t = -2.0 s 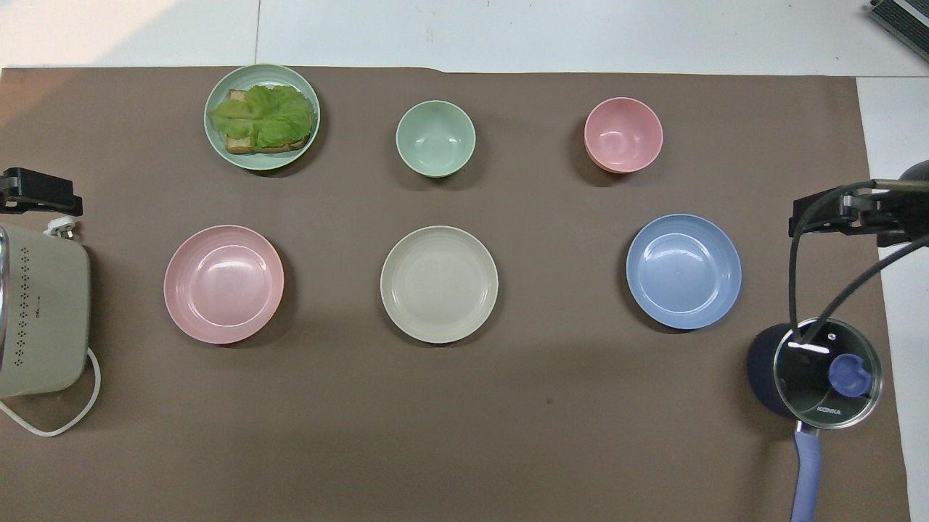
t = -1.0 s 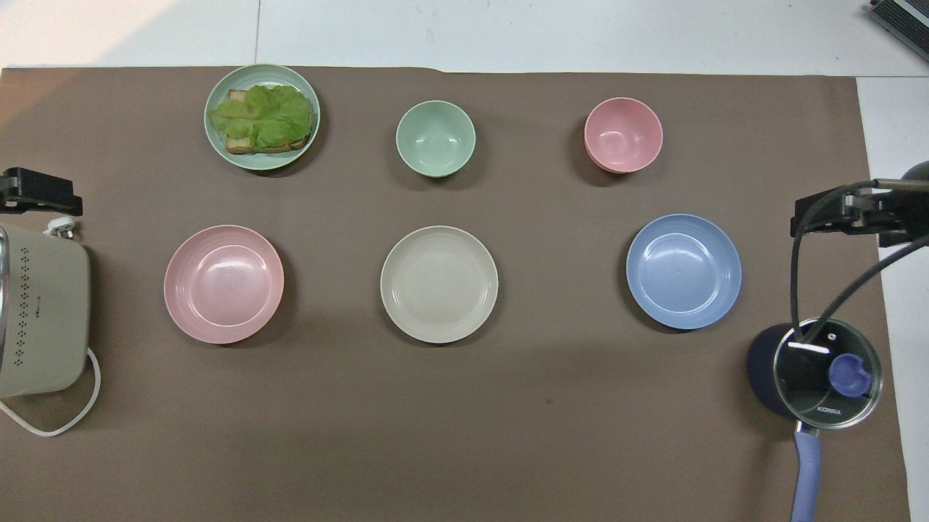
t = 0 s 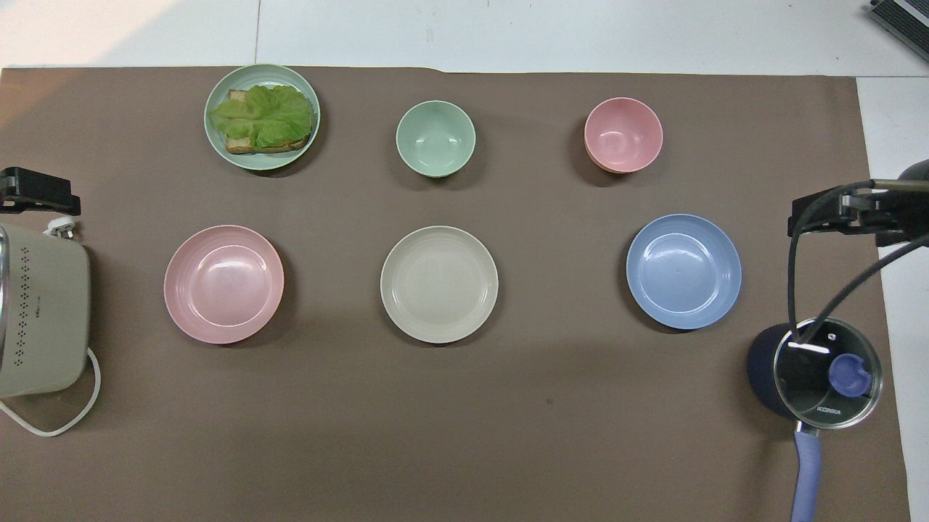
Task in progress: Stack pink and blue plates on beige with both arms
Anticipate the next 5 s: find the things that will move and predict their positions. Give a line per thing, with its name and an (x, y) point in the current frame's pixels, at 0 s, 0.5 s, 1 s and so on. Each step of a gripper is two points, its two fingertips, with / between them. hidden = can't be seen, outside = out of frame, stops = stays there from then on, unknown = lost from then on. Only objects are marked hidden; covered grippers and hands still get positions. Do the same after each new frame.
pink plate: (224, 284) (224, 284) (224, 284) (224, 284) (220, 285) (216, 276) (362, 260) (430, 270) (438, 283) stops
robot's left gripper: (68, 205)/outside (143, 242)/(81, 253) (178, 261)/(126, 273) (184, 291)/(142, 302) (167, 302)/(163, 303) (148, 292)/(145, 293) (299, 270)/(296, 271) (379, 278)/(371, 281) (340, 237)/(289, 257) (165, 208)/(102, 219) (114, 190)/(37, 198)
robot's right gripper: (886, 234)/(798, 226) (886, 234)/(798, 226) (886, 234)/(798, 226) (886, 234)/(798, 226) (886, 232)/(798, 224) (890, 232)/(803, 226) (908, 227)/(822, 223) (915, 232)/(831, 229) (913, 226)/(835, 225) (865, 237)/(806, 237) (817, 245)/(766, 245)

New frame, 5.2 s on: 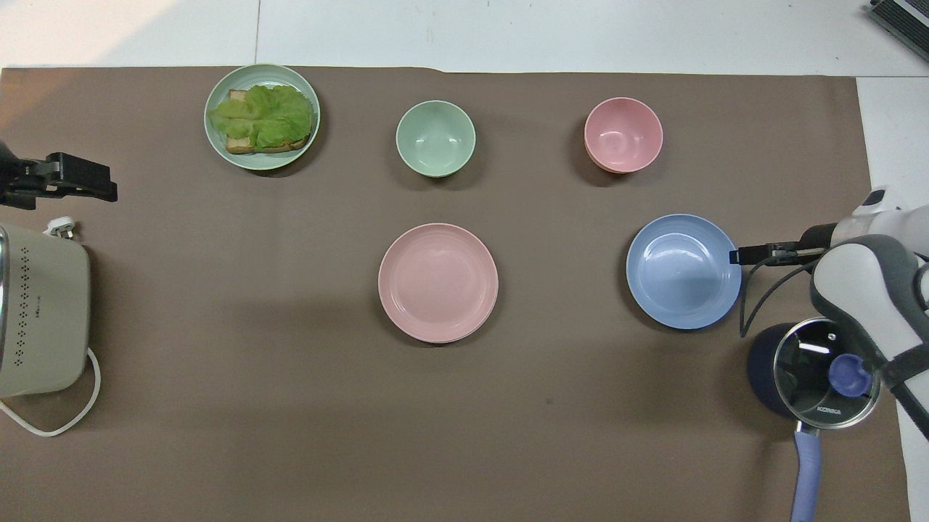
blue plate: (684, 271) (684, 271) (674, 267) (641, 257) (516, 266) (435, 281) (433, 278) (437, 280) stops
robot's right gripper: (795, 255)/(750, 257) (768, 262)/(733, 264) (747, 264)/(745, 264) (717, 255)/(715, 255) (580, 270)/(578, 270) (505, 284)/(503, 284) (505, 281)/(504, 280) (511, 278)/(509, 278) (528, 281)/(497, 278) (607, 255)/(555, 249) (737, 236)/(679, 224)

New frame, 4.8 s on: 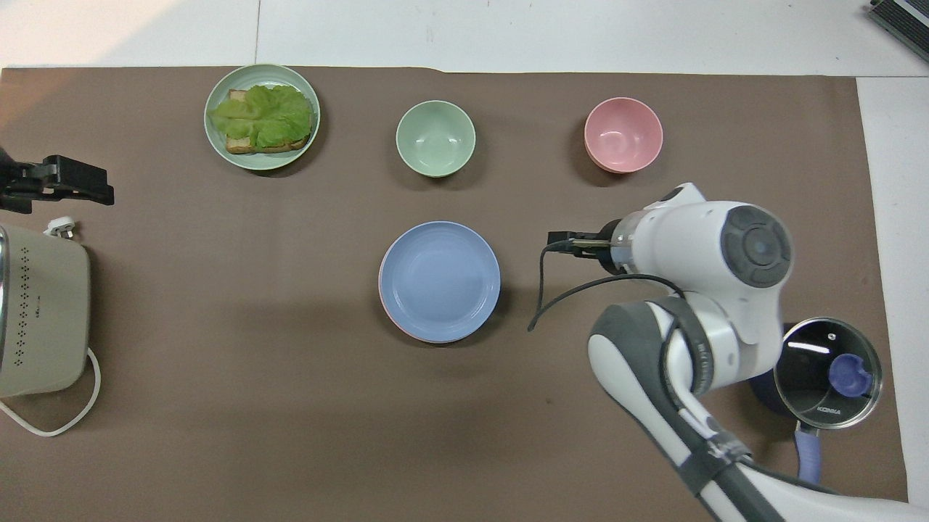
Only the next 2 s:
robot's right gripper: (688, 239)/(633, 229) (814, 232)/(747, 219) (900, 238)/(815, 226) stops

